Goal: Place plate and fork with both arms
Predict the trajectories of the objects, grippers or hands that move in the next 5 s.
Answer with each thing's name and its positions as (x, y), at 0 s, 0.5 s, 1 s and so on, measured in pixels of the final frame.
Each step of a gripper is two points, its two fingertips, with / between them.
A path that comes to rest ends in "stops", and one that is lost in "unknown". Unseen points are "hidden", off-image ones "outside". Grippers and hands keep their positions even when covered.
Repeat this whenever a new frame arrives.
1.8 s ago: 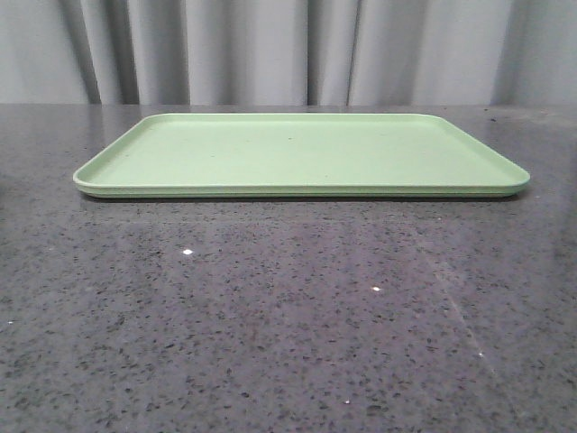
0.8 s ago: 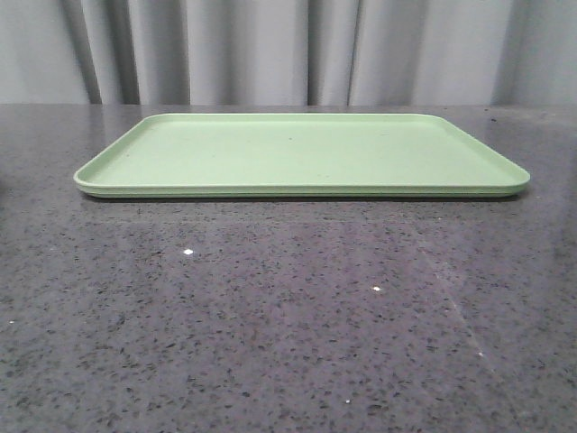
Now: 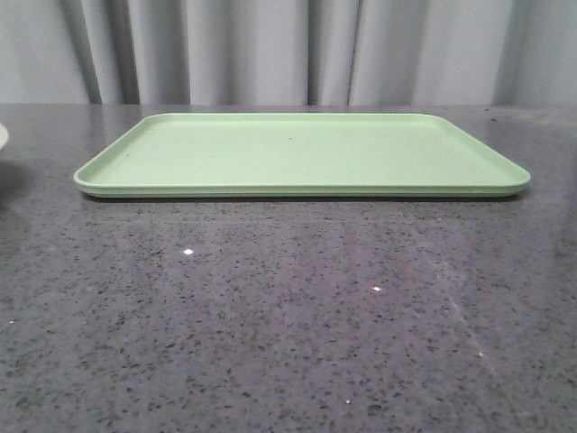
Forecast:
cream plate: (3, 136) (16, 54) (137, 45) (220, 53) (248, 87) (276, 121) (280, 132) (279, 135) (279, 139) stops
yellow fork: hidden hidden hidden (260, 45) (283, 83) (306, 121) (309, 131) (308, 133) (309, 137) stops
light blue spoon: hidden hidden hidden (218, 47) (243, 83) (268, 118) (272, 130) (271, 133) (272, 135) stops
robot's left gripper: outside outside outside (157, 76)/(159, 75) (193, 124)/(195, 123) (194, 139)/(196, 138) (193, 144)/(195, 143) (193, 149)/(195, 148) (194, 151)/(196, 150) (186, 156)/(204, 145) (171, 141)/(210, 116)

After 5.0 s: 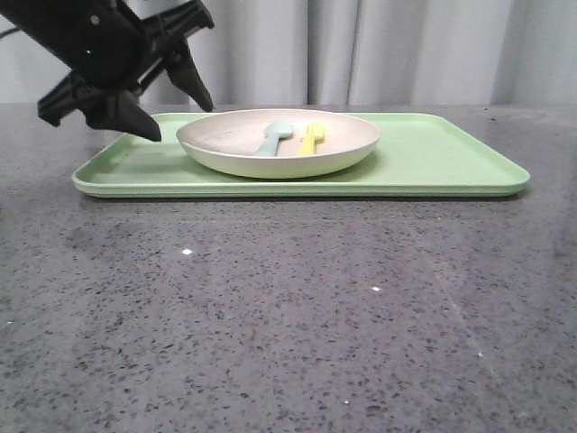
robot's left gripper: (171, 141)/(210, 116) outside outside outside outside stops
robot's right gripper: outside outside outside outside outside outside (323, 27)/(372, 36) (284, 105)/(330, 109) (284, 128)/(328, 131) (283, 149)/(327, 151) (283, 152)/(327, 155)

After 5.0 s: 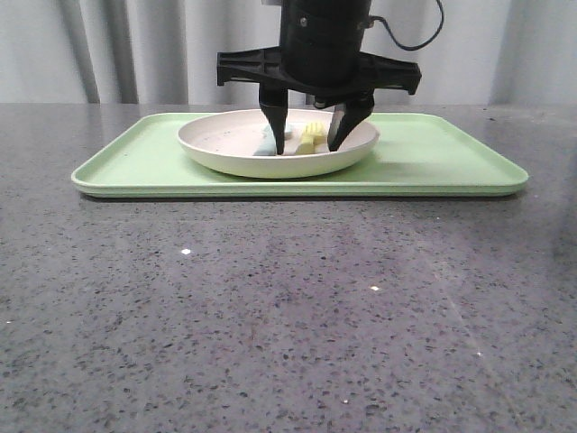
yellow fork: (309, 141) (309, 141) (309, 141) (309, 141) (308, 141) (306, 141) (308, 134) (322, 102) (336, 70) (379, 57) (419, 74)
robot's right gripper: (283, 152)/(327, 155) (284, 153)/(327, 155) (284, 153)/(328, 155) (284, 159)/(327, 161) (284, 161)/(325, 163) (292, 161)/(312, 162) (293, 158)/(312, 159) (306, 106)/(325, 106) (321, 67)/(341, 67) (352, 68)/(371, 66) (425, 86)/(444, 85)

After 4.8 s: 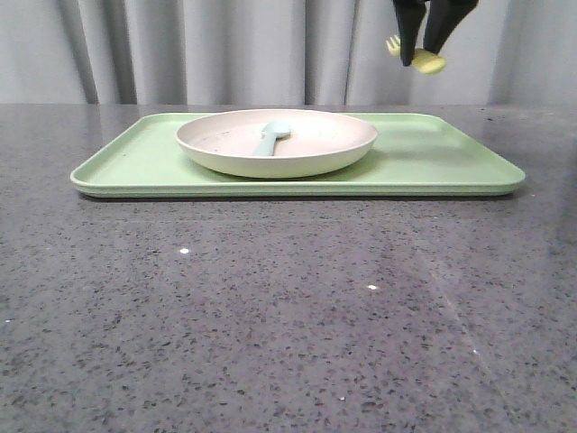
yellow fork: (417, 56) (421, 102) (421, 138) (418, 153) stops
robot's right gripper: (402, 66)/(421, 65) (420, 131)/(438, 130) (411, 156)/(429, 155) (406, 168)/(424, 168) (403, 167)/(423, 167) (401, 130)/(437, 131) outside outside outside outside outside

